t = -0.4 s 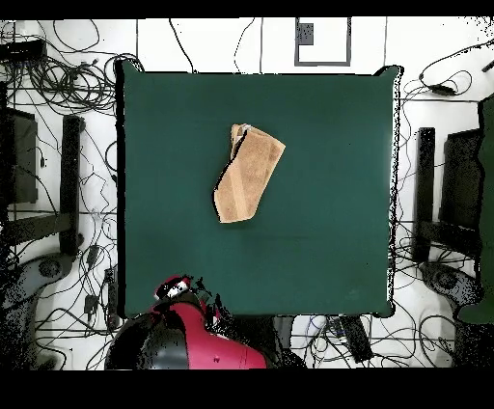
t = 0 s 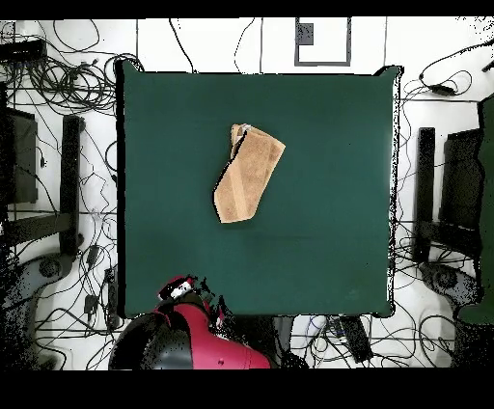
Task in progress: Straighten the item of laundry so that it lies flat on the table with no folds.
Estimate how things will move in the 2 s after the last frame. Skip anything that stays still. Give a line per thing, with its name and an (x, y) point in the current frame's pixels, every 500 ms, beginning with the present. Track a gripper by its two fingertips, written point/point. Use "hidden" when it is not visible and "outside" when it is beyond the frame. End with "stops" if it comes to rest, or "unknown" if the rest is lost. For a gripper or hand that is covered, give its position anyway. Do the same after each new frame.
robot gripper: (205, 279)/(221, 297) (205, 279)/(222, 297) (205, 279)/(221, 297) (209, 284)/(216, 292) (210, 286)/(215, 289)

